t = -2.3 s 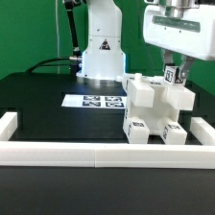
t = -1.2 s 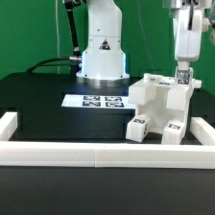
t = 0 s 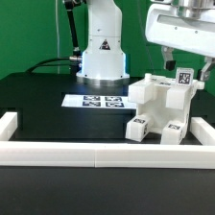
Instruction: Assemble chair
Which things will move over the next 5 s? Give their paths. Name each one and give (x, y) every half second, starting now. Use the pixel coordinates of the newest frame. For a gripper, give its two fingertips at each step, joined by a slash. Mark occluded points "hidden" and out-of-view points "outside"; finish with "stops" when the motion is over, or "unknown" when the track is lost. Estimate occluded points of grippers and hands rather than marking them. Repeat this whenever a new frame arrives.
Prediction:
gripper: (173, 70)/(198, 79) (172, 73)/(207, 78) (171, 74)/(206, 77) (180, 76)/(196, 77) (180, 76)/(196, 77) (181, 75)/(195, 78) (183, 75)/(195, 78) (177, 75)/(202, 80) (177, 74)/(212, 78) (174, 75)/(209, 76) (174, 76)/(204, 76)

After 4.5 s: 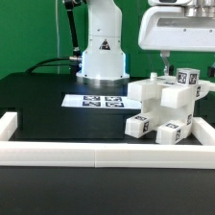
gripper: (174, 75)/(209, 76) (174, 76)/(204, 76) (182, 76)/(196, 76) (181, 75)/(197, 76) (182, 75)/(197, 77) (183, 75)/(196, 77) (185, 75)/(196, 77) (187, 75)/(195, 77) (183, 74)/(204, 78) (180, 75)/(213, 78) (177, 75)/(213, 76)

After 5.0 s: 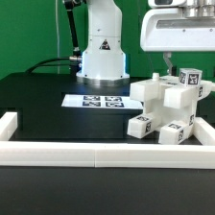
white chair assembly: (168, 106) (168, 106) (168, 106) (167, 106) (168, 106) (172, 106) (176, 105) (178, 105) stops
gripper: (177, 75)/(213, 76) (177, 76)/(211, 75) (186, 76)/(201, 76) (185, 76)/(201, 76) (181, 76)/(197, 77) (182, 76)/(196, 77) (185, 76)/(196, 77) (184, 75)/(198, 78) (184, 68)/(212, 70) (184, 65)/(212, 67) (182, 64)/(212, 64)

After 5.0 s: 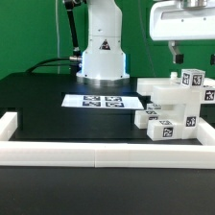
gripper: (182, 64)/(212, 64) (178, 63)/(209, 62) (175, 61)/(208, 59) (174, 62)/(204, 60) (164, 67)/(192, 65) (159, 71)/(185, 69) (151, 75)/(178, 73) (144, 84)/(170, 83) (140, 94)/(166, 94) (141, 102)/(166, 103) (138, 107)/(163, 108)

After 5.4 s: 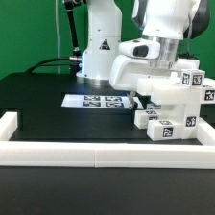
white tagged cube nut: (154, 110) (150, 103) (147, 97) (146, 78) (155, 56) (166, 52) (171, 56) (172, 61) (172, 65) (174, 65) (175, 68)
gripper: (137, 110)/(162, 111) (143, 110)/(155, 111) (142, 106)/(154, 107) (139, 69)/(151, 69) (149, 55)/(162, 55) (157, 50)/(170, 51) (164, 56)/(177, 56) (165, 63)/(177, 63) (165, 64)/(177, 64) (167, 64)/(179, 64) (168, 66)/(180, 67)

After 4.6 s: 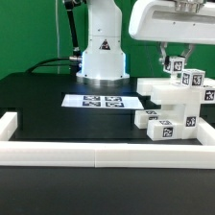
gripper: (167, 64)/(179, 64) (167, 67)/(179, 67) (168, 68)/(179, 68) (167, 68)/(179, 68) (167, 68)/(179, 69) (167, 68)/(180, 69) (167, 67)/(181, 69) (168, 67)/(182, 70) (170, 68)/(182, 70) (162, 67)/(193, 70) (161, 68)/(192, 70)

